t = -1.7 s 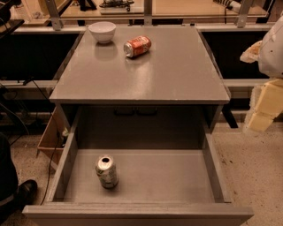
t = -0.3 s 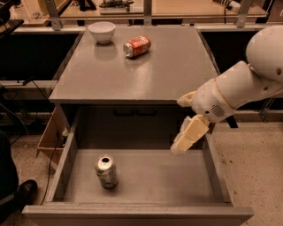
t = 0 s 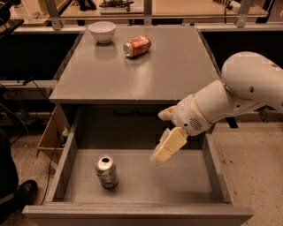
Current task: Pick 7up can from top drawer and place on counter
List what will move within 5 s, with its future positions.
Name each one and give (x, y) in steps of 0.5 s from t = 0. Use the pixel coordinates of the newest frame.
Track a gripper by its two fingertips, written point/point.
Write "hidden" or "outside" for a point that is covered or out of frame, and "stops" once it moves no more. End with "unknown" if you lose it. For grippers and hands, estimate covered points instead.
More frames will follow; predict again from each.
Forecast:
silver-green 7up can: (107, 172) (107, 172) (107, 172) (107, 172) (107, 172) (107, 171) (107, 169) (113, 164) (134, 142) (146, 127) (157, 109)
white gripper with yellow fingers: (154, 163)/(159, 115) (146, 174)/(152, 126) (136, 184)/(143, 136) (124, 190)/(133, 144) (112, 192)/(123, 147) (100, 186)/(109, 152) (95, 179)/(105, 154) (101, 169)/(111, 150) (122, 147)/(131, 130) (132, 131)/(141, 114) (142, 113)/(151, 94)

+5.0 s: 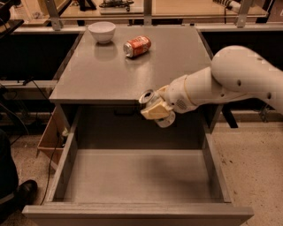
silver-green 7up can: (157, 109) (163, 94) (166, 89) (165, 86) (160, 83) (152, 80) (147, 78) (143, 78) (141, 77) (140, 78) (140, 79)
white gripper with yellow fingers: (142, 113)/(151, 94) (148, 99)/(155, 82) (150, 96)/(156, 77) (150, 93)/(154, 75) (145, 90)/(149, 72) (138, 87)/(142, 69) (132, 88)/(138, 67) (128, 91)/(137, 64) (127, 94)/(138, 59) (134, 89)/(143, 54) (140, 83)/(149, 49)

